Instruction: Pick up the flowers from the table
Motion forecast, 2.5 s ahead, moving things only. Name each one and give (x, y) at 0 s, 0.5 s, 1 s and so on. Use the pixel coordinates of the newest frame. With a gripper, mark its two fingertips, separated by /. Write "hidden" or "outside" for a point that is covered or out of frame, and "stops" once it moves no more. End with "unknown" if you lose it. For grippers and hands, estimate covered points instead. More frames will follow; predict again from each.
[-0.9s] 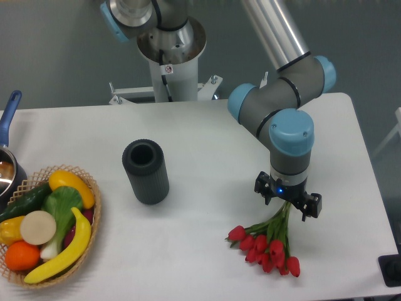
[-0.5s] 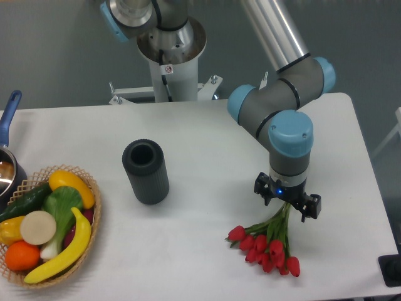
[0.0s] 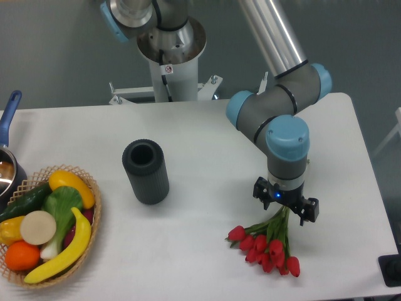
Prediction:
red tulip bouquet: (271, 238) (271, 238) (271, 238) (275, 234) (288, 225) (301, 216)
robot gripper: (266, 208)/(302, 224) (264, 216)/(297, 232) (264, 223)/(289, 235) (276, 222)/(285, 226) (289, 212)/(298, 216) (302, 202)/(311, 206)

